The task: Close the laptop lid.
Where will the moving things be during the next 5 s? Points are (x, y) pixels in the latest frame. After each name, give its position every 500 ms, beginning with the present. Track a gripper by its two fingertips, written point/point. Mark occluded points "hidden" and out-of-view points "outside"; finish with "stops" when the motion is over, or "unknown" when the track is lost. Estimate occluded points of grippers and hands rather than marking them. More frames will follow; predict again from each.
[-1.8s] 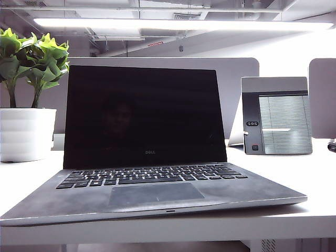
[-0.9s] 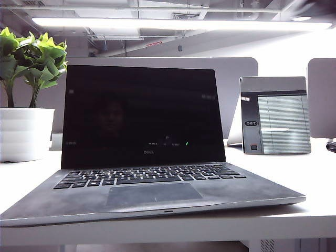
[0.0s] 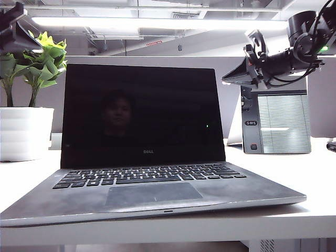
Dell laptop lid: (144, 116) (144, 116) (142, 115) (142, 113) (142, 110) (143, 108) (144, 107) (145, 105) (146, 105) (147, 110) (149, 147)
robot's left gripper: (39, 46)/(39, 46) (50, 96)/(50, 96) (68, 74)/(68, 74) (74, 73)/(74, 73) (73, 66)/(73, 66) (72, 60)/(72, 60) (86, 55)/(86, 55) (89, 54)/(89, 54) (95, 63)/(95, 63) (102, 71)/(102, 71) (97, 92)/(97, 92)
robot's right gripper: (217, 76)/(217, 76) (206, 75)/(206, 75) (205, 75)/(205, 75) (205, 74)/(205, 74) (206, 66)/(206, 66) (212, 58)/(212, 58) (211, 58)/(211, 58) (212, 61)/(212, 61) (213, 69)/(213, 69) (220, 91)/(220, 91) (224, 115)/(224, 115)

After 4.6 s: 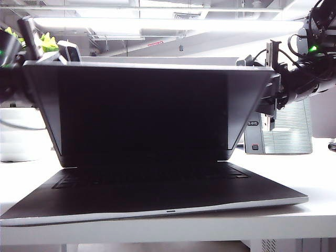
Dell laptop lid: (148, 112) (150, 161) (151, 185) stops
robot's left gripper: (101, 82)/(101, 82) (97, 97)/(97, 97) (101, 114)/(101, 114) outside outside outside outside outside stops
robot's right gripper: (219, 99)/(219, 99) (226, 119)/(226, 119) (225, 125)/(225, 125) (208, 26)/(208, 26) outside outside outside outside outside stops

